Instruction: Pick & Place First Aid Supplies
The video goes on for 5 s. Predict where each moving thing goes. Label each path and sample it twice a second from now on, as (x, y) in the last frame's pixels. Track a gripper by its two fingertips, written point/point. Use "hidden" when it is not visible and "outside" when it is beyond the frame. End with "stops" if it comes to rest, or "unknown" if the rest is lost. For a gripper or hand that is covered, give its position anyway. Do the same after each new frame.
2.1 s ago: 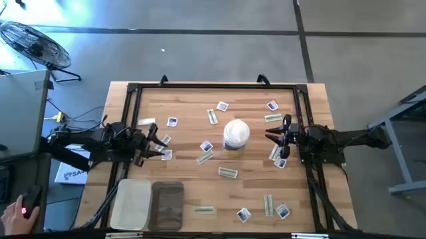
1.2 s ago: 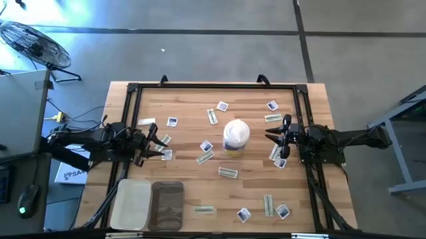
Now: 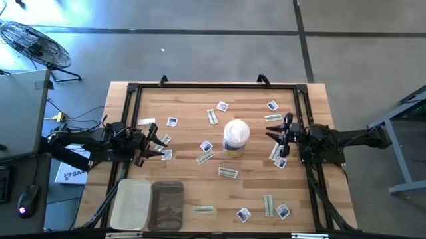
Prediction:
robot's right gripper: (265, 133)/(266, 129) (272, 115)/(274, 112) (265, 117)/(268, 114) (265, 120)/(267, 117) (265, 122)/(269, 118) (264, 122)/(268, 119) (265, 121)/(268, 119) stops

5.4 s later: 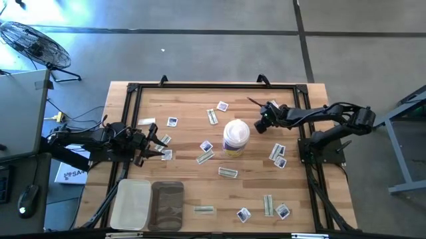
wrapped adhesive bandage: hidden hidden hidden hidden hidden (193, 151) (173, 196) (170, 206) (177, 200) stops
robot's right gripper: (265, 119)/(267, 117) (265, 119)/(266, 118) (266, 113)/(266, 113) (263, 103)/(263, 103) (232, 114)/(232, 114) (194, 159)/(194, 159) (171, 213)/(171, 213) (171, 213)/(171, 213) (173, 204)/(173, 202) (188, 195)/(187, 190) (223, 181)/(224, 177)

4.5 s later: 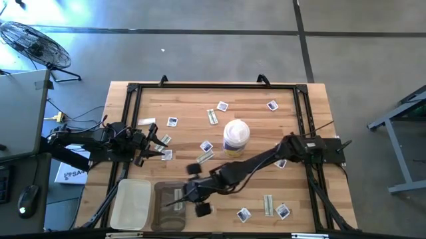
wrapped adhesive bandage: hidden (228, 173) hidden hidden hidden hidden (185, 212) (178, 203) stops
robot's right gripper: (188, 195)/(187, 190) (223, 181)/(224, 177) (219, 173)/(221, 170) (220, 174)/(222, 171) (220, 174)/(220, 174) (198, 200)/(198, 200) (181, 215)/(181, 215) (176, 202)/(176, 202) (178, 199)/(178, 199) (180, 204)/(178, 199) (204, 221)/(201, 215)

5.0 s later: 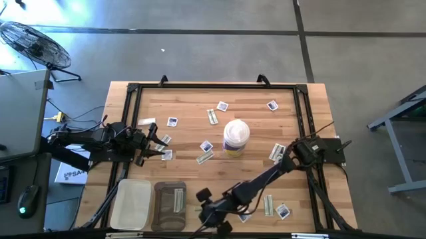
wrapped adhesive bandage: (204, 210) (204, 210) (204, 210) (204, 209) (189, 217) (175, 225) (171, 226) (173, 218) stops
robot's right gripper: (204, 221)/(201, 215) (213, 216)/(210, 211) (211, 211)/(210, 208) (211, 206)/(211, 206) (204, 207)/(204, 207) (184, 231)/(184, 231) (180, 225)/(180, 225) (179, 220)/(177, 217) (192, 196)/(189, 190) (198, 168)/(198, 163) (197, 165)/(197, 160)

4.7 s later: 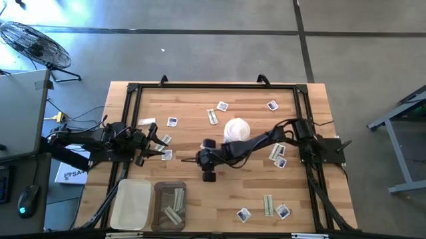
wrapped adhesive bandage: hidden hidden hidden (206, 160) (184, 186) (175, 201) (175, 209) (174, 216) stops
robot's right gripper: (198, 165)/(198, 160) (197, 165)/(197, 160) (200, 166)/(200, 161) (198, 172)/(198, 171) (184, 191)/(184, 191) (174, 212)/(174, 212) (176, 211)/(175, 207) (225, 215)/(223, 211) (276, 206)/(277, 201) (278, 202)/(279, 197) (271, 201)/(272, 196)

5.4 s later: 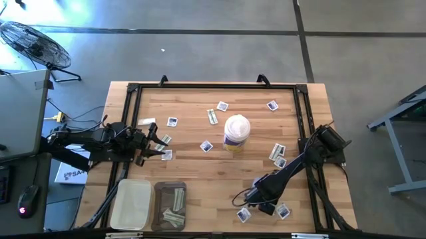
wrapped adhesive bandage: (268, 205) hidden hidden hidden hidden hidden hidden hidden (199, 197) (178, 199) (178, 203)
square alcohol wipe packet: (244, 214) (244, 214) (244, 214) (244, 214) (244, 214) (244, 214) (240, 216) (235, 219) (231, 222) stops
robot's right gripper: (275, 199)/(277, 194) (272, 201)/(274, 196) (267, 201)/(269, 196) (261, 200)/(261, 195) (258, 200)/(257, 195) (257, 203)/(255, 198) (254, 198)/(254, 198) (238, 198)/(238, 198) (196, 186)/(196, 186) (179, 189)/(179, 189) (178, 194)/(178, 193)

